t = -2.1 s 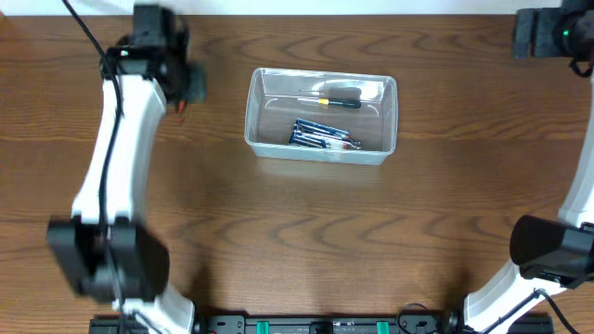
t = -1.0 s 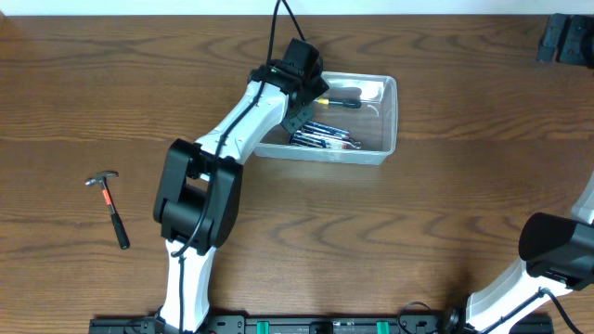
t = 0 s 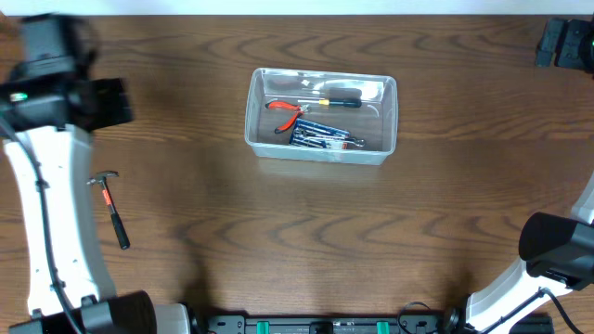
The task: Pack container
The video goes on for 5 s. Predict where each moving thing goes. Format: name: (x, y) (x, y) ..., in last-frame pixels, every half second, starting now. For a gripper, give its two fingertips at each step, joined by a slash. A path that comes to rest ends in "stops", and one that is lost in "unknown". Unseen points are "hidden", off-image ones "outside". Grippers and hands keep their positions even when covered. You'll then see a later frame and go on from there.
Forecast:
small black-handled hammer: (110, 207) (110, 207) (110, 207) (110, 207) (110, 207) (110, 207) (110, 207) (112, 205) (119, 199) (125, 194) hidden
robot's left gripper: (51, 117)/(112, 107) (71, 185)/(114, 164) (88, 196)/(129, 178) (92, 188)/(134, 175) (92, 201)/(132, 184) (96, 193)/(126, 179) (100, 188)/(120, 180) (106, 186)/(113, 182) (109, 184)/(110, 184) (124, 169)/(125, 169) (247, 57)/(248, 58)
robot's right gripper: (540, 47)/outside (538, 53)/outside (537, 56)/outside (535, 61)/outside (535, 62)/outside (534, 64)/(592, 74) (534, 65)/(592, 74) stops

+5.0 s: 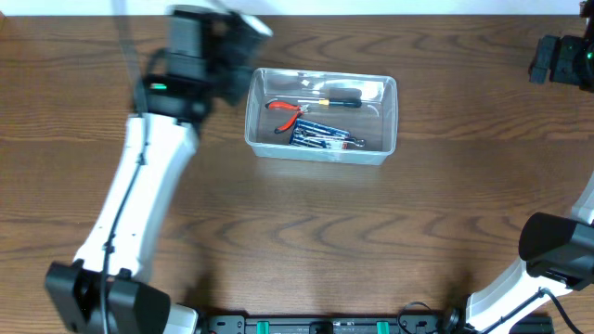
robot's left gripper: (247, 57)/(248, 58) (330, 96)/(330, 97) (325, 121)/(325, 122) (320, 121)/(324, 133) (263, 52)/(296, 86) (138, 94)/(193, 101) (149, 182)/(204, 184) (163, 199)/(214, 203) stops
robot's right gripper: (533, 69)/(592, 78) (533, 69)/(592, 78) (534, 69)/(592, 79) (535, 69)/outside (529, 61)/(587, 71) (468, 74)/(524, 75) (453, 110)/(517, 108) (417, 204)/(467, 200) (416, 233)/(463, 229) (432, 197)/(484, 200) (438, 181)/(492, 182)

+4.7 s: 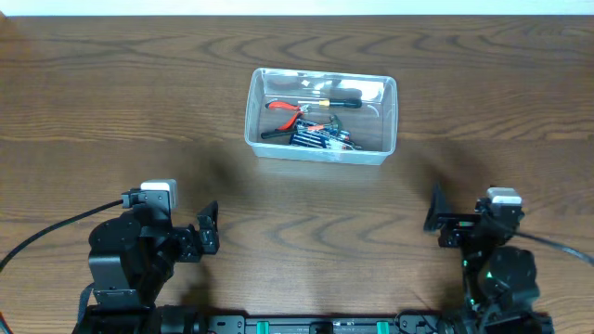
robot's left gripper: (163, 200)/(215, 203) (164, 200)/(215, 203) (163, 200)/(215, 203) (163, 200)/(215, 203) (153, 208)/(205, 207) (133, 189)/(191, 190) (136, 176)/(194, 176) (154, 185)/(205, 185) (162, 187)/(211, 188) (175, 186)/(224, 191) (175, 186)/(224, 191)

